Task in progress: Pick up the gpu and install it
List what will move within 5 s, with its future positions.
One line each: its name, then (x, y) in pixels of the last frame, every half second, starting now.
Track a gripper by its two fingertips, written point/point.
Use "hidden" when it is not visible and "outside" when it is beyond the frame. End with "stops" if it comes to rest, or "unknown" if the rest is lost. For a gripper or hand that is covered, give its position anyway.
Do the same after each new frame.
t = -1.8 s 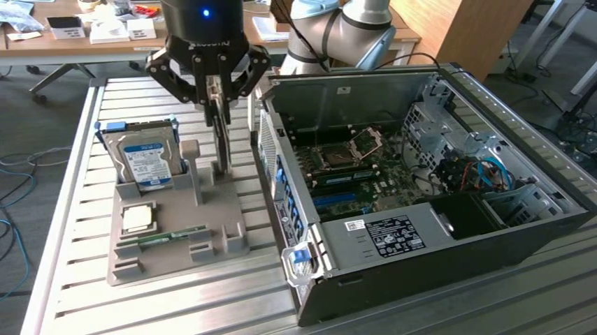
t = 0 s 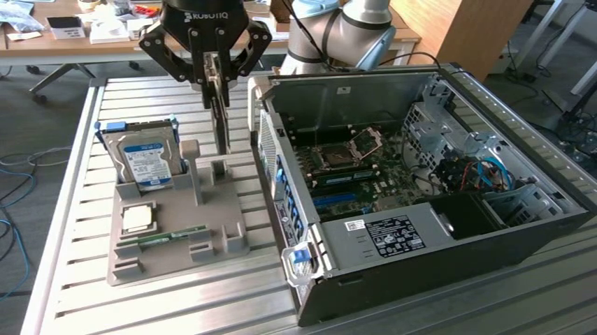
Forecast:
graphics card: (217, 104) (218, 104) (221, 103) (225, 103) (232, 102) (243, 101) (254, 100) (265, 99) (277, 98) (288, 97) (298, 95)
gripper: (223, 104)/(209, 106) (223, 104)/(209, 106) (225, 104)/(211, 106) (229, 104)/(216, 105) (237, 103)/(223, 104) (246, 102)/(232, 103) (256, 100)/(243, 102) (268, 99)/(255, 100) (278, 97)/(266, 99) (288, 96)/(276, 97) (298, 94)/(286, 96)

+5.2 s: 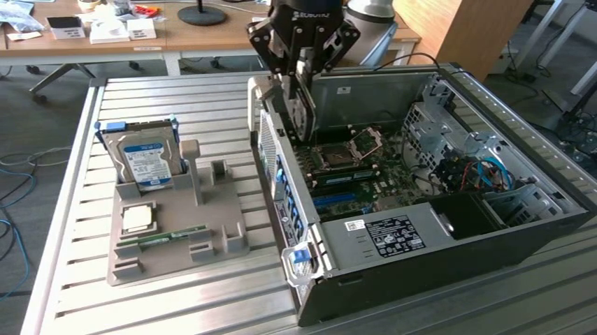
graphics card: (302, 95) (311, 94) (319, 93) (328, 92) (336, 92) (344, 91) (351, 90) (358, 89) (366, 89) (373, 88) (379, 87)
gripper: (302, 94)/(290, 95) (313, 92)/(301, 94) (323, 91)/(311, 92) (330, 90)/(319, 91) (339, 89)/(328, 90) (347, 88)/(336, 89) (355, 87)/(344, 88) (363, 86)/(353, 87) (372, 85)/(361, 86) (379, 84)/(369, 85) (385, 84)/(375, 85)

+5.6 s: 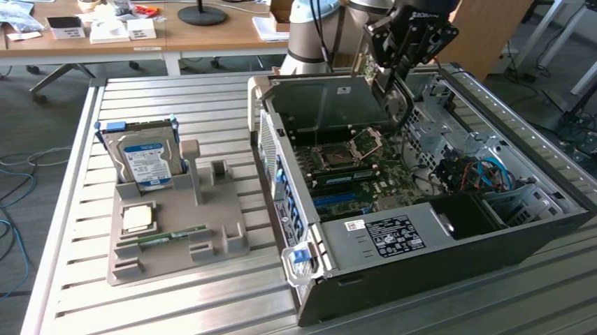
graphics card: (387, 87) (391, 86) (396, 85) (400, 85) (402, 85) (405, 85) (408, 84) (412, 84) (414, 84) stops
gripper: (395, 83)/(385, 84) (403, 82)/(393, 83) (409, 81)/(400, 82) (411, 81)/(401, 82) (411, 81)/(401, 82) (414, 81)/(404, 82) (418, 81)/(409, 82) (422, 81)/(413, 82) (426, 81)/(416, 82) stops

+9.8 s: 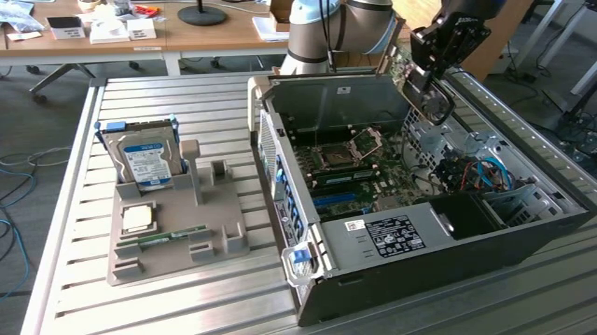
graphics card: (419, 86) (417, 86) (415, 86) (412, 87) (411, 87) (410, 87) (408, 87) (407, 88) stops

